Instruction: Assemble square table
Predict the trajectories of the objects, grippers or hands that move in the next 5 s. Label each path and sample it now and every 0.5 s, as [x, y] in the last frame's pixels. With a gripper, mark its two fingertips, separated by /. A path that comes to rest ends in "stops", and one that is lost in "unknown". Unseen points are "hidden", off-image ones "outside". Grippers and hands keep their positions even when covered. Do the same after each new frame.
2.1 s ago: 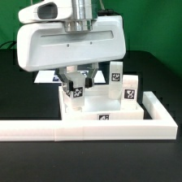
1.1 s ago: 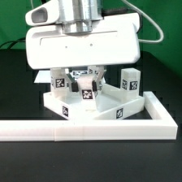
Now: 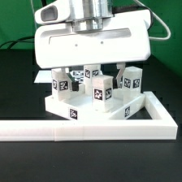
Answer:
white square tabletop: [96, 106] [96, 106] [96, 106] [96, 106] [95, 106] [94, 106] [95, 106] [99, 106] stops
white tagged table leg: [103, 94] [103, 94] [103, 94] [103, 94] [103, 94] [103, 94] [110, 96] [120, 97] [124, 97] stops
white tagged table leg: [61, 86] [61, 86] [61, 86] [61, 86] [61, 85] [60, 86] [61, 88] [68, 91] stops
white tagged table leg: [92, 78] [92, 78] [92, 78] [92, 78] [92, 78] [91, 78] [86, 79] stops
gripper: [78, 91]/[113, 88] [78, 92]/[113, 88] [90, 92]/[120, 87] [91, 95]/[114, 89] [98, 93]/[109, 90] [97, 94]/[110, 91] [101, 95]/[116, 94] [114, 95]/[129, 96] [118, 95]/[131, 96] [112, 92]/[147, 92] [109, 92]/[143, 88]

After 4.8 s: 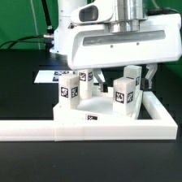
white square tabletop: [100, 107] [100, 107] [100, 107] [99, 106] [99, 106] [103, 107] [105, 107] stops
white tagged table leg: [124, 97] [124, 97] [124, 97] [122, 97] [122, 97] [128, 97] [132, 97] [134, 98] stops
white tagged table leg: [69, 92] [69, 92] [69, 92] [68, 92] [68, 91] [74, 93] [77, 94] stops
gripper: [108, 92]/[143, 88] [114, 92]/[144, 88] [114, 93]/[136, 89] [119, 93]/[131, 90] [115, 93]/[130, 91] [121, 91]/[136, 92] [124, 91]/[137, 92] [119, 91]/[150, 92] [119, 92]/[153, 89] [121, 93]/[150, 88] [124, 93]/[142, 90]

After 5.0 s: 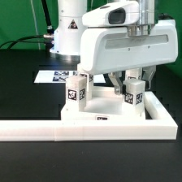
white square tabletop: [105, 107] [106, 108] [107, 108] [111, 108] [114, 109] stops
white tagged table leg: [134, 98] [135, 98] [135, 98] [140, 98] [146, 98] stops
white tagged table leg: [76, 94] [78, 95] [80, 95] [84, 97] [87, 98] stops
gripper: [124, 93]/[142, 90] [126, 93]/[140, 91] [128, 91]/[144, 91] [136, 91]/[150, 93] [136, 90]/[157, 94] [133, 90]/[167, 91] [136, 92]/[170, 89] [137, 93]/[166, 88] [137, 95]/[158, 88] [140, 94]/[153, 90] [139, 93]/[152, 91]

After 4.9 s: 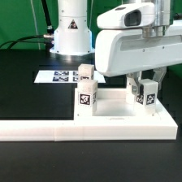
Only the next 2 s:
white square tabletop: [114, 109] [111, 108] [108, 108] [106, 107] [106, 107]
white tagged table leg: [146, 99] [142, 99] [139, 99] [135, 98] [135, 98]
white tagged table leg: [87, 98] [84, 97] [81, 95] [77, 95] [77, 95]
gripper: [141, 93]/[152, 91] [139, 92]/[155, 91] [133, 91]/[149, 94] [123, 90]/[148, 95] [118, 87]/[152, 92]

